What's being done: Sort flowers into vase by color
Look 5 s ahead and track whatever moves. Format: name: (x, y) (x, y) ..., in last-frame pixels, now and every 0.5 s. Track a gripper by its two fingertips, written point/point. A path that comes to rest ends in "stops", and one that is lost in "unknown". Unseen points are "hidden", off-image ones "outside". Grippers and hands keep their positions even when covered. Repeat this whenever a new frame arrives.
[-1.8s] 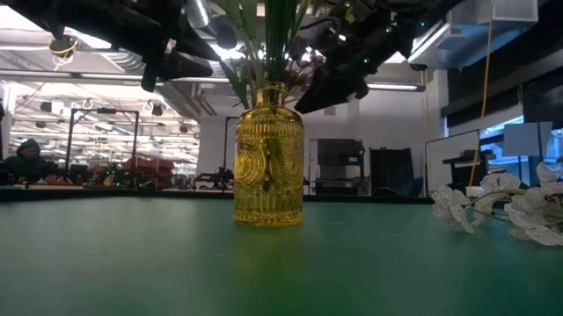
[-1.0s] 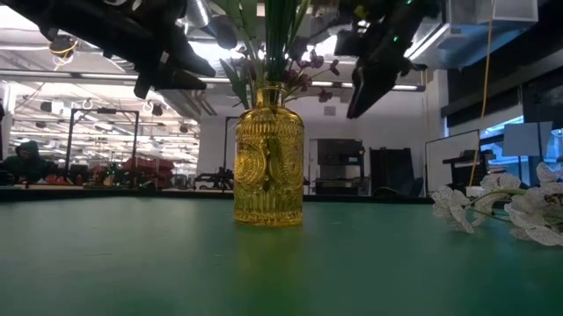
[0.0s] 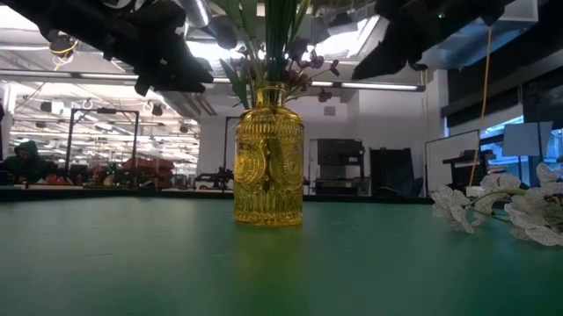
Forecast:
white flower bunch: (515, 205) (515, 205) (515, 205) (515, 205) (515, 205) (517, 202) (522, 195) (524, 197) (524, 202) (524, 204) (524, 190)
robot's left gripper: (205, 88)/(212, 80) (209, 82)/(214, 71) (209, 68)/(211, 54) (210, 88)/(212, 73) (209, 79)/(210, 64) (214, 87)/(216, 75) (218, 99)/(221, 89) (224, 118)/(227, 111) (225, 112)/(228, 105) stops
robot's right gripper: (352, 67)/(350, 74) (375, 44)/(370, 57) (434, 90)/(422, 106) (542, 86)/(529, 111) outside outside outside outside outside outside outside

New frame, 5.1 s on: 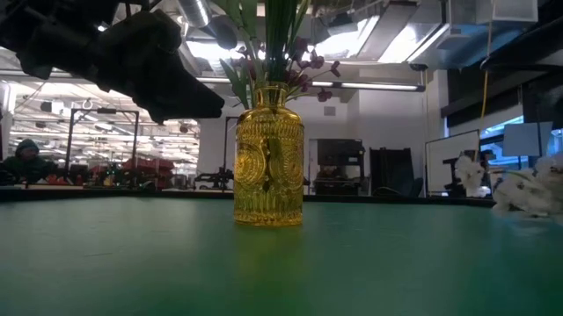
white flower bunch: (523, 186) (515, 200) (486, 106) (464, 39) (441, 29) (395, 35) (330, 26) (303, 25) (304, 25) (337, 20) (370, 15)
robot's left gripper: (223, 113)/(225, 105) (223, 112)/(225, 104) (226, 104)/(226, 94) (223, 62)/(222, 49) (214, 32)/(212, 16) (214, 36)/(211, 21) (212, 48)/(212, 38) (210, 75)/(213, 69) (213, 82)/(214, 74) (211, 89)/(212, 81) (213, 71)/(209, 58)
robot's right gripper: outside outside outside (448, 16)/(448, 17) (436, 0)/(436, 1) outside outside outside outside outside outside

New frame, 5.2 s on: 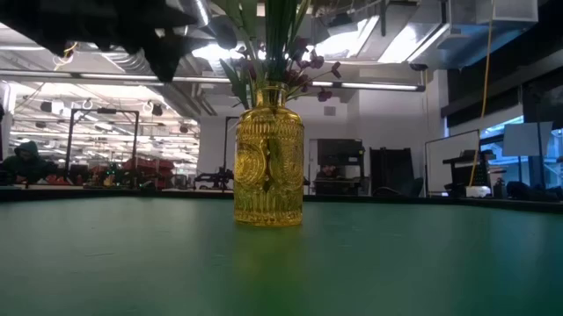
white flower bunch: (384, 13) (352, 18) (317, 12) (284, 26) (290, 39) (296, 52) (304, 70) (321, 75) stops
yellow glass vase: (268, 160) (268, 160) (268, 160) (268, 160) (280, 159) (290, 159) (300, 160) (320, 161) stops
robot's left gripper: (209, 48)/(201, 31) outside (187, 19)/outside (203, 39)/(190, 13) (209, 51)/(198, 27) (209, 53)/(198, 30) (208, 56)/(197, 34) (213, 63)/(204, 42) (211, 53)/(202, 31) (194, 8)/outside (195, 11)/outside
robot's right gripper: outside outside outside outside outside outside outside/(300, 22) outside/(320, 30) outside/(345, 42) (385, 51)/(379, 61) (388, 20)/(380, 44)

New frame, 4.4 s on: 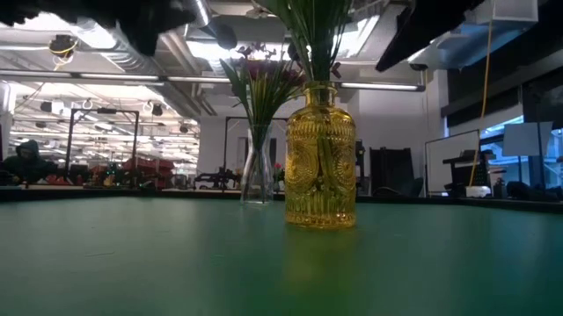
robot's left gripper: (199, 26)/(188, 7) (191, 8)/outside (199, 35)/(196, 23) (170, 14)/(166, 1) (161, 60)/(155, 48) (160, 77)/(157, 71) (160, 93)/(160, 93) (155, 90)/(155, 89) (149, 94)/(149, 94) (145, 93)/(145, 93) (142, 77)/(142, 77)
robot's right gripper: (385, 57)/(377, 68) (388, 34)/(384, 52) (394, 33)/(381, 58) (446, 17)/(434, 45) (434, 60)/(428, 81) (430, 86)/(429, 88) (429, 92)/(429, 93) (428, 94)/(428, 94) (426, 105)/(426, 105) (428, 96)/(428, 96) (430, 93)/(430, 93)

